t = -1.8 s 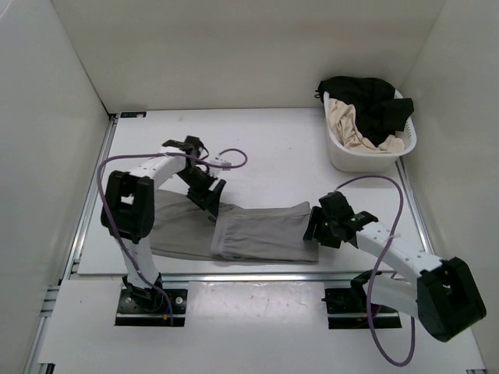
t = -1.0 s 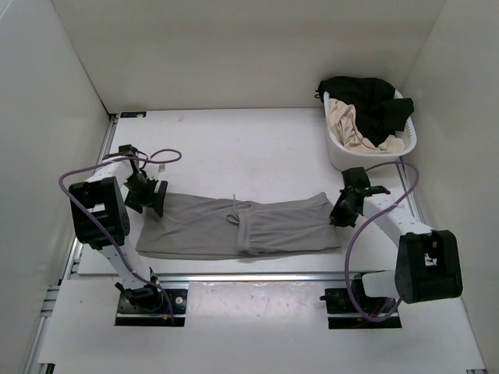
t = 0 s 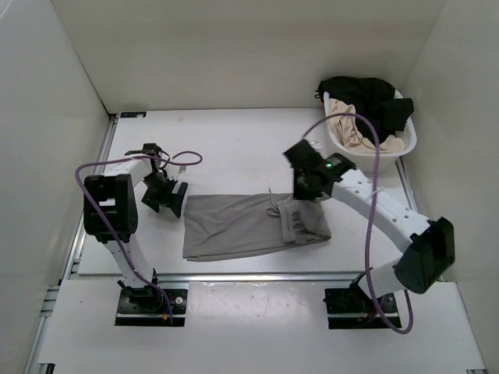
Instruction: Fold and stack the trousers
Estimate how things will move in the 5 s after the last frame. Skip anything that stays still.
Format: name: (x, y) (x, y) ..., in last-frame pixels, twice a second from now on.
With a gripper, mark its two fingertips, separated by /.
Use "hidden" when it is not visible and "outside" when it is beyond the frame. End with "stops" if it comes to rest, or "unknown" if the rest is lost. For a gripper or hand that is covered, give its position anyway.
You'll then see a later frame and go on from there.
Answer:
grey trousers: (253, 225) (217, 231) (199, 234) (198, 234) (218, 228) (256, 208) (268, 196) (253, 189) (231, 193) (213, 195) (212, 193)
robot's left gripper: (160, 211)/(179, 216) (160, 207)/(179, 212) (161, 203)/(164, 203) (153, 211)/(158, 214) (198, 232)/(199, 235) (219, 204)/(220, 206) (211, 169)/(220, 178) (181, 186)/(188, 189) (192, 189)/(192, 189) (189, 192)/(191, 192) (133, 180)/(144, 180)
robot's right gripper: (301, 196)/(301, 196) (212, 206)/(212, 206) (194, 212)/(194, 212) (235, 203)/(235, 203) (282, 191)/(282, 191) (351, 180)/(351, 180) (355, 176)/(355, 176) (287, 148)/(287, 148) (221, 163)/(221, 163) (190, 163)/(191, 163) (172, 212)/(192, 206)

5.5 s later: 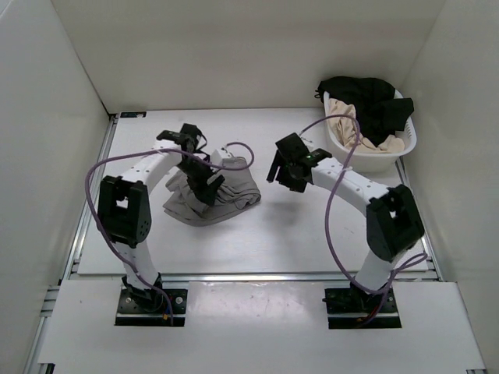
grey trousers: (213, 193) (213, 193) (213, 194) (223, 213) (210, 224) (209, 224) (205, 224) (204, 224) (202, 223) (191, 223) (179, 224)
robot's left gripper: (206, 191)/(213, 204) (203, 199)/(209, 209) (202, 199)/(202, 199) (201, 222)/(201, 222) (190, 207)/(199, 223) (169, 216)/(179, 220) (177, 221)/(186, 224) (171, 223)/(183, 226) (178, 217)/(178, 217) (169, 199)/(169, 199) (147, 222)/(147, 222)
robot's right gripper: (270, 181)/(289, 188) (247, 186)/(264, 193) (256, 199)/(256, 199) (267, 213)/(279, 218) (275, 227)/(294, 232) (255, 219)/(274, 223) (245, 221)/(263, 224) (243, 223)/(262, 226) (247, 226)/(266, 229) (244, 229)/(264, 231) (218, 218)/(238, 220)

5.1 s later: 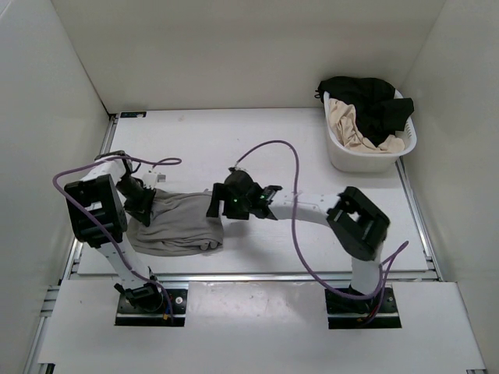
grey trousers: (175, 224) (185, 221) (212, 210) (225, 199) (213, 201) (210, 202) (221, 203) (251, 206) stops
robot's left gripper: (148, 224)/(148, 225) (149, 220)/(149, 220) (204, 196)/(204, 196) (194, 186)/(194, 186) (176, 203)/(186, 202) (162, 187)/(179, 186) (142, 204)/(159, 200) (140, 204)/(158, 202) (131, 204)/(150, 202) (127, 209)/(148, 208) (127, 211)/(148, 211)
robot's right gripper: (208, 214)/(228, 216) (215, 219)/(215, 219) (271, 202)/(272, 202) (274, 207)/(298, 212) (261, 203)/(285, 208) (244, 204)/(261, 207) (265, 209)/(266, 209) (291, 214)/(309, 219) (316, 198)/(344, 203) (333, 210)/(364, 216) (332, 211)/(362, 216)

